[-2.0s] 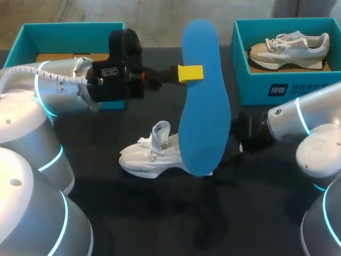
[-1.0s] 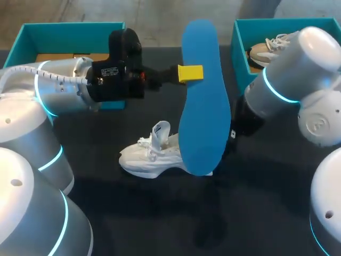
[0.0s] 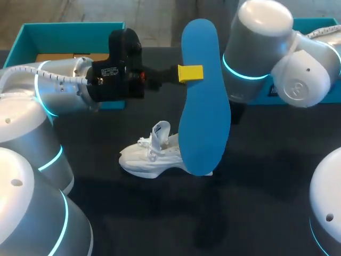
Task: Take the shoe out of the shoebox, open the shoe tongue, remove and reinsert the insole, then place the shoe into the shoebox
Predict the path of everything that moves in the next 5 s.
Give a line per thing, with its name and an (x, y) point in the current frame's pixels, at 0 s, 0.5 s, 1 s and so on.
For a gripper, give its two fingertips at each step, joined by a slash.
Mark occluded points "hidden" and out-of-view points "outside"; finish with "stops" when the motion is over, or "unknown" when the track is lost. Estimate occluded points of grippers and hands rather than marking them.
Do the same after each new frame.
white sneaker: (165, 154) (165, 154) (165, 154) (165, 154) (165, 154) (165, 154) (165, 153) (165, 153) (164, 144) (166, 143) (175, 145)
robot's right gripper: (213, 152)/(218, 129) (211, 152)/(214, 128) (208, 152)/(212, 128) (208, 151)/(212, 128) (206, 147)/(209, 123) (194, 141)/(195, 119) (185, 146)/(184, 125) (181, 143)/(181, 137) (179, 134)/(180, 133) (177, 141)/(178, 141) (182, 146)/(183, 146)

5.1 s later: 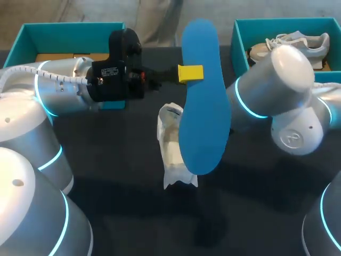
white sneaker: (177, 145) (180, 140) stops
robot's right gripper: (184, 146)/(185, 146) (190, 140)/(191, 140) (188, 141)/(190, 141) (178, 136)/(195, 135) (178, 137)/(199, 136) (181, 119)/(200, 126) (187, 110)/(202, 119) (207, 96)/(212, 108) (214, 83)/(217, 96) (215, 71)/(218, 83) (214, 71)/(218, 84)

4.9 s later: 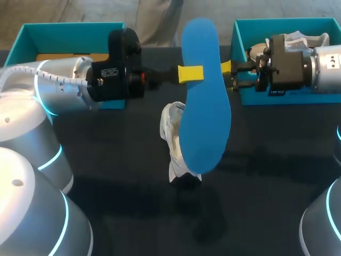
blue and black insole: (205, 100) (191, 79) (182, 64) (182, 61) (181, 64) (178, 71) (175, 78) (177, 79) (178, 79) (184, 81) (191, 83)
robot's left gripper: (203, 73)/(202, 72) (189, 72)/(188, 73) (182, 62)/(182, 64) (183, 61)/(182, 63) (183, 61)/(182, 63) (174, 75)/(174, 77) (171, 80)/(170, 81) (173, 83)/(173, 85) (175, 84)/(175, 85) (183, 94)/(183, 95) (196, 95)/(196, 96)
robot's right gripper: (214, 72)/(218, 84) (214, 71)/(218, 84) (214, 71)/(218, 84) (214, 71)/(218, 84) (214, 71)/(218, 84) (220, 65)/(221, 84) (220, 60)/(221, 84) (219, 60)/(220, 84) (219, 60)/(219, 84) (214, 58)/(214, 83) (202, 58)/(204, 80)

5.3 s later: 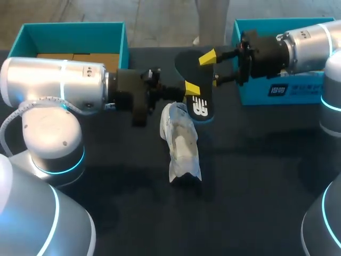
blue and black insole: (196, 84) (197, 80) (199, 81) (200, 83) (199, 86) (196, 90) (193, 93) stops
robot's left gripper: (199, 92)/(198, 93) (202, 90)/(201, 90) (200, 82)/(194, 94) (190, 69)/(172, 90) (188, 58)/(162, 78) (192, 52)/(159, 67) (199, 49)/(163, 58) (207, 50)/(170, 53) (210, 48)/(173, 50) (213, 46)/(175, 50) (206, 39)/(170, 51)
robot's right gripper: (199, 63)/(201, 79) (199, 73)/(199, 74) (200, 73)/(200, 75) (201, 76)/(202, 77) (199, 79)/(199, 80) (197, 82)/(197, 83) (193, 86)/(194, 87) stops

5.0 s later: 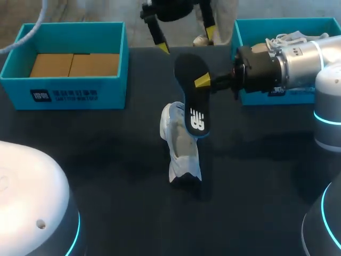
blue and black insole: (194, 93) (197, 93) (203, 90) (206, 86) (202, 84) (193, 86) (189, 87) (189, 89) (189, 92) (190, 94) (185, 100)
robot's left gripper: (206, 39)/(170, 51) (200, 35)/(169, 56) (192, 37)/(168, 62) (187, 47)/(171, 73) (183, 53)/(176, 80) (187, 55)/(188, 79) (188, 61)/(189, 75) (187, 64)/(187, 74) (188, 71)/(188, 73) (189, 77)/(189, 79) (183, 89)/(183, 91)
robot's right gripper: (195, 85)/(195, 86) (198, 84)/(199, 85) (204, 82)/(204, 83) (208, 78)/(208, 79) (207, 74)/(207, 75) (195, 76)/(195, 77) (189, 78)/(189, 79) (190, 78)/(190, 79) (191, 77)/(191, 78) (196, 73)/(198, 87) (211, 77)/(215, 100)

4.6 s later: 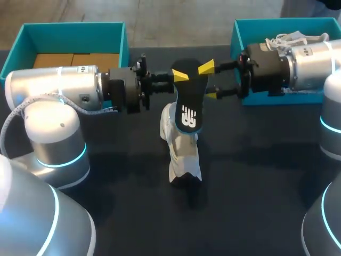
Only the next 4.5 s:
blue and black insole: (190, 95) (183, 101) (180, 102) (180, 103) (180, 103) (180, 104) (177, 107) (173, 114) (170, 123) (167, 131)
robot's left gripper: (188, 79)/(188, 81) (182, 90)/(182, 92) (178, 96)/(178, 98) (177, 96)/(177, 98) (177, 96)/(177, 98) (177, 96)/(177, 99) (175, 102)/(175, 104) (173, 118)/(173, 120) (170, 127)/(170, 129) (169, 131)/(169, 133)
robot's right gripper: (199, 73)/(201, 90) (213, 80)/(217, 102) (218, 90)/(226, 110) (219, 91)/(226, 110) (219, 91)/(226, 110) (219, 91)/(226, 110) (214, 101)/(222, 119) (208, 121)/(217, 139) (204, 135)/(216, 150) (200, 137)/(214, 153)

